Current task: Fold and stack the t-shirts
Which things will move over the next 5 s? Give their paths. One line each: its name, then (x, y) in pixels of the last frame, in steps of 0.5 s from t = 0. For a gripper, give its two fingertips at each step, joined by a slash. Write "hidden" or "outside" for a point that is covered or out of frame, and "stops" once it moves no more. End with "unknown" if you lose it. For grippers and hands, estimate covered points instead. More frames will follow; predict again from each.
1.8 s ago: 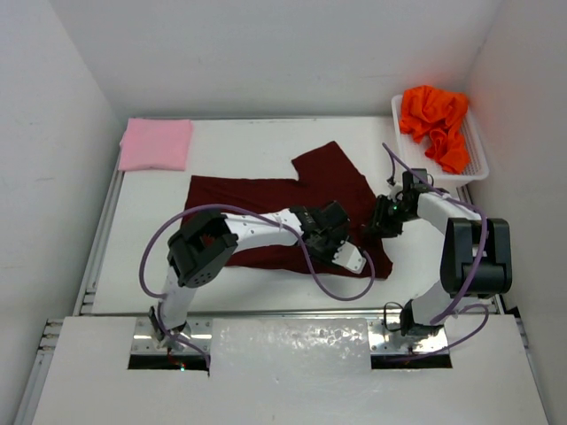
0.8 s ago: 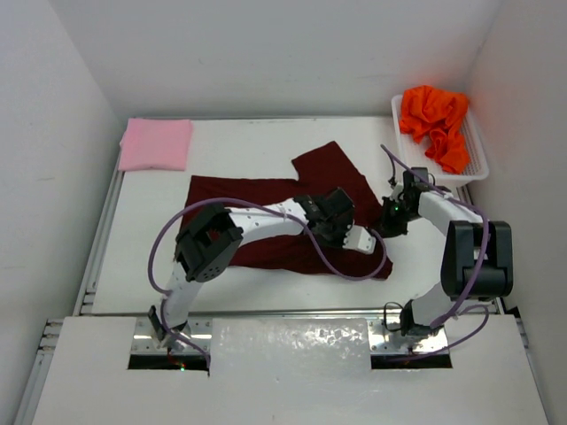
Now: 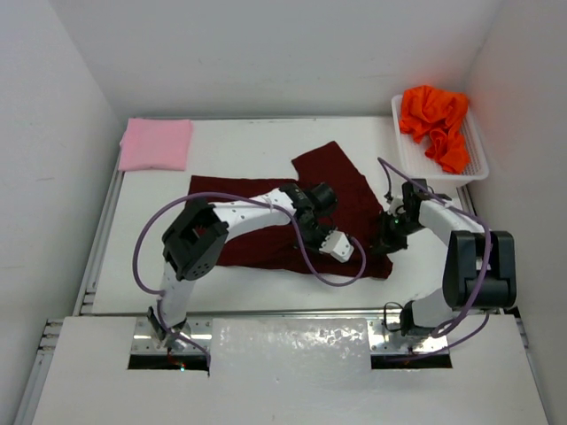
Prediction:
robot's left gripper: (317, 253)/(316, 255) (320, 242)/(306, 264) (308, 228)/(305, 242) (308, 232)/(308, 233) (307, 213)/(309, 241) (263, 175)/(274, 205) (182, 244)/(192, 270) (182, 243)/(183, 245) (174, 268)/(175, 272) (157, 254)/(171, 283) (166, 162)/(182, 169)
robot's right gripper: (372, 254)/(373, 254) (379, 240)/(385, 242) (367, 232)/(375, 235) (371, 230)/(372, 230) (371, 219)/(383, 223) (379, 238)/(398, 243) (373, 265)/(390, 274) (378, 269)/(379, 269) (388, 277)/(389, 277) (394, 243)/(416, 256) (343, 128)/(365, 129)

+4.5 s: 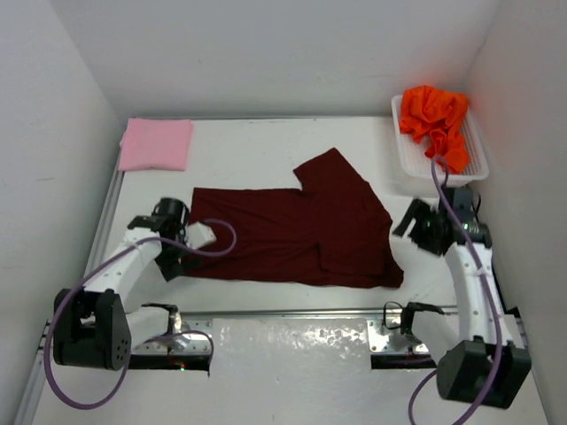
dark red t-shirt: (300, 231) (300, 231) (300, 231) (300, 231) (300, 233) (297, 238) (297, 246) (298, 252) stops
robot's left gripper: (156, 247)/(171, 276) (170, 167)/(186, 173) (185, 191)/(204, 191) (193, 185)/(207, 184) (201, 193)/(203, 193) (195, 207)/(196, 208) (191, 220)/(192, 220) (188, 238)/(190, 240) (184, 214)/(189, 222) (184, 229)/(188, 240) (185, 234)/(186, 235)
robot's right gripper: (394, 233)/(417, 245) (340, 129)/(361, 130) (330, 149)/(347, 152) (328, 149)/(333, 150) (332, 163)/(332, 163) (363, 204)/(363, 204) (381, 237)/(381, 238) (377, 254)/(377, 254) (377, 255)/(377, 255) (377, 254)/(377, 255) (378, 246)/(378, 246)

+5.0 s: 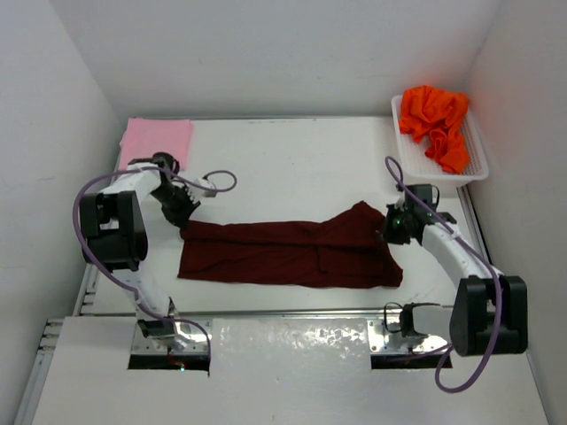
dark red t-shirt: (298, 252) (286, 234) (289, 244) stops
robot's left gripper: (186, 227)/(186, 228) (192, 187)/(193, 188) (185, 212)/(185, 214) (176, 209)/(188, 232) (315, 186)/(315, 189) (335, 221)/(337, 228) (332, 233)/(334, 239) (336, 231)/(337, 232) (336, 214)/(336, 215) (320, 235)/(321, 236) (311, 221)/(312, 222)
robot's right gripper: (378, 238)/(378, 238) (376, 187)/(377, 187) (379, 229)/(379, 230) (372, 250)/(373, 250) (370, 259)/(370, 259) (368, 257)/(368, 257) (368, 257)/(368, 257) (368, 257)/(368, 257) (378, 238)/(378, 238) (370, 254)/(370, 255) (365, 217)/(365, 217)

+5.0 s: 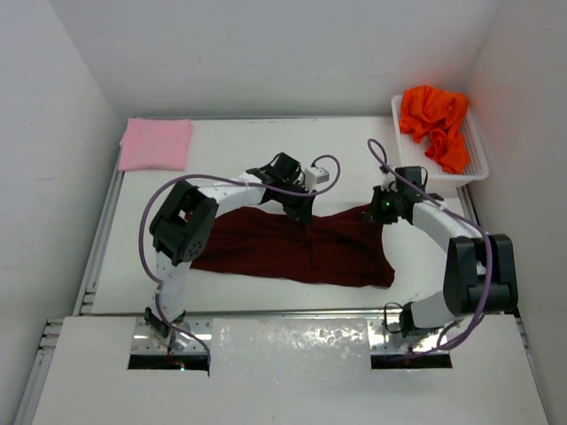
robot's left gripper: (311, 222)/(312, 223) (310, 213)/(311, 214) (303, 218)/(308, 221) (304, 216)/(310, 220) (304, 216)/(309, 221) (302, 216)/(309, 221) (304, 193)/(319, 210) (309, 229)/(314, 235) (310, 236)/(310, 237) (306, 240)/(307, 241) (300, 229)/(311, 247)
robot's right gripper: (365, 219)/(366, 220) (365, 211)/(366, 211) (368, 201)/(379, 202) (360, 231)/(372, 236) (364, 238)/(364, 238) (367, 243)/(370, 244) (372, 221)/(377, 222) (361, 218)/(366, 219) (361, 221)/(361, 221) (368, 211)/(368, 211) (364, 209)/(377, 211)

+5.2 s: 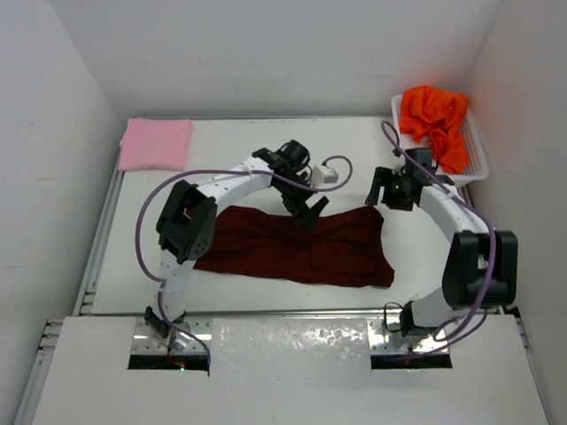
dark red t-shirt: (289, 245) (283, 239) (277, 233) (270, 227) (270, 210) (273, 200) (273, 200) (273, 200) (275, 201) (289, 213) (299, 221)
robot's left gripper: (302, 212)/(314, 231) (174, 193)/(199, 201) (190, 209)/(192, 209) (182, 228)/(184, 229) (198, 245)/(203, 252) (212, 256)/(217, 266) (180, 234)/(196, 249) (152, 189)/(182, 200) (152, 163)/(178, 170) (243, 210)/(253, 234) (249, 275)/(236, 293)
robot's right gripper: (368, 203)/(389, 207) (376, 272)/(392, 277) (377, 268)/(378, 268) (365, 209)/(365, 209) (344, 146)/(348, 147) (340, 128)/(360, 132) (322, 184)/(341, 187) (269, 275)/(283, 278) (262, 272)/(262, 272) (310, 287)/(311, 287) (327, 302)/(335, 303)

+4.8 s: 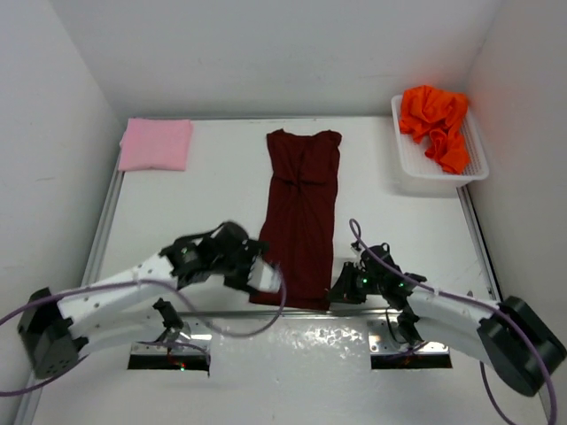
dark red t-shirt: (299, 221) (299, 221) (299, 221) (300, 208) (302, 194) (303, 187) (304, 183) stops
robot's left gripper: (257, 248)/(251, 274) (264, 281)/(247, 297) (269, 294)/(264, 299) (268, 294)/(267, 296) (285, 226)/(285, 228) (279, 188)/(280, 190) (278, 177)/(279, 178) (279, 177)/(280, 179) (266, 141)/(272, 151) (286, 181)/(287, 192) (271, 173)/(275, 183)
robot's right gripper: (325, 298)/(327, 299) (329, 307)/(337, 307) (326, 300)/(334, 301) (322, 300)/(322, 300) (326, 235)/(327, 235) (333, 197)/(334, 197) (335, 188)/(335, 188) (336, 183)/(338, 184) (351, 161)/(352, 161) (328, 189)/(329, 189) (336, 184)/(336, 184)

